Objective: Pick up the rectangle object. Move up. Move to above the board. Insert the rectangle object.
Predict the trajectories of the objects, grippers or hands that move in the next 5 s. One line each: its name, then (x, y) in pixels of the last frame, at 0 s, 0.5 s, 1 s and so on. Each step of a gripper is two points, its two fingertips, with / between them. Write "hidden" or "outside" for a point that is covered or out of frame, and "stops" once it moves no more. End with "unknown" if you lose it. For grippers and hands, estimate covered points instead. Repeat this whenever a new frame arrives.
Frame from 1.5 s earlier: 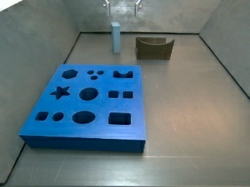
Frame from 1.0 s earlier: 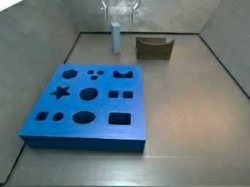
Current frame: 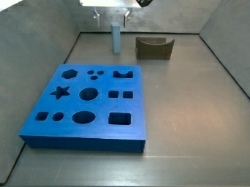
light blue rectangular peg: (116, 37) (114, 37) (112, 37) (110, 37) (108, 37) (108, 37) stops
gripper: (125, 27)/(102, 27) (123, 31)/(101, 31) (119, 36)/(97, 36) (114, 36)/(104, 36) (115, 34)/(105, 34) (113, 38)/(103, 38) stops

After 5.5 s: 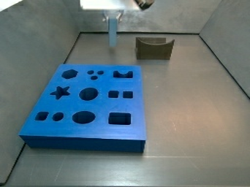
light blue rectangular peg: (112, 32) (120, 16) (127, 0) hidden hidden (124, 5) (119, 17) (117, 26) (115, 28) (113, 35) (109, 42)
gripper: (118, 30)/(108, 30) (127, 7)/(117, 7) outside outside outside outside (131, 12)/(112, 11) (130, 22)/(109, 21) (129, 25)/(108, 23) (127, 34)/(105, 32) (124, 43)/(100, 42)

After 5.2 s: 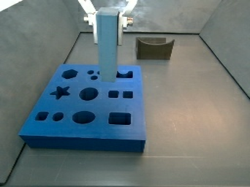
light blue rectangular peg: (108, 45) (107, 45) (107, 45) (103, 47) (102, 48) (101, 49) (100, 51) (100, 55) (99, 61) (99, 67) (106, 77)
gripper: (123, 44)/(99, 42) (122, 45)/(99, 42) (123, 45)/(100, 42) (119, 48)/(98, 42) (116, 50)/(98, 43) (113, 53)/(98, 44) (111, 55)/(99, 46) (108, 62)/(100, 51) (104, 71)/(102, 59) (101, 76)/(104, 63) (111, 86)/(113, 72)

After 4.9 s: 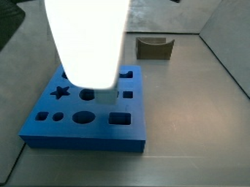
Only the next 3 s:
light blue rectangular peg: (105, 77) hidden hidden hidden hidden hidden (150, 103)
blue board with shaped holes: (88, 106) (88, 106) (88, 107) (88, 107) (93, 107) (104, 106) (113, 105)
gripper: (110, 86)/(112, 71) (117, 98)/(118, 82) (121, 104)/(122, 88) (119, 110)/(120, 94) (130, 119)/(130, 102) (140, 121)/(139, 106) (155, 119)/(151, 105)

